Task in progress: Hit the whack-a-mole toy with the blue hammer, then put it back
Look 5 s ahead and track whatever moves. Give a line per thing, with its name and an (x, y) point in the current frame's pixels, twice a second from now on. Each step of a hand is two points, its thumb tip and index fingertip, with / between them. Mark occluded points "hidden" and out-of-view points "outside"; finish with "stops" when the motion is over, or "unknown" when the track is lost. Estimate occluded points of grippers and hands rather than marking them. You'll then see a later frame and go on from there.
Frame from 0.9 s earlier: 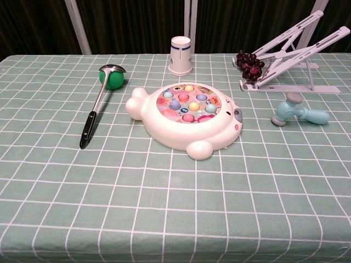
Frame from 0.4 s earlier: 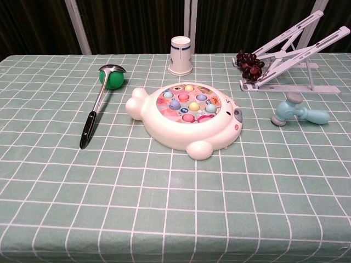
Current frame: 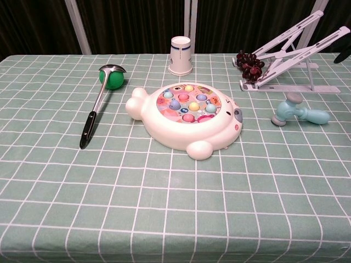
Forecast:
blue toy hammer: (299, 111) (299, 111) (299, 111) (299, 111) (299, 111) (298, 108) (283, 82) (226, 79) (219, 77) (225, 83) (262, 85)
right robot hand: (334, 62)/(349, 36) (303, 112)/(288, 93) (298, 117)/(291, 100) (296, 117)/(291, 102) (295, 116)/(291, 101) (291, 112)/(287, 99) (276, 89)/(271, 72) (218, 85)/(209, 70) (211, 83)/(202, 67) (217, 88)/(208, 73) (254, 90)/(247, 75)

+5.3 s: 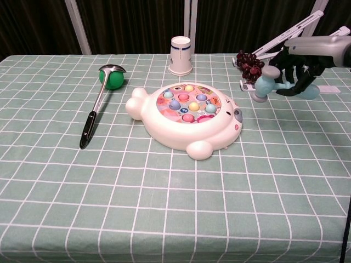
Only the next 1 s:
blue toy hammer: (284, 86) (285, 106) (287, 111)
right robot hand: (276, 91)/(270, 76) (279, 112)/(273, 98) (280, 117)/(265, 105)

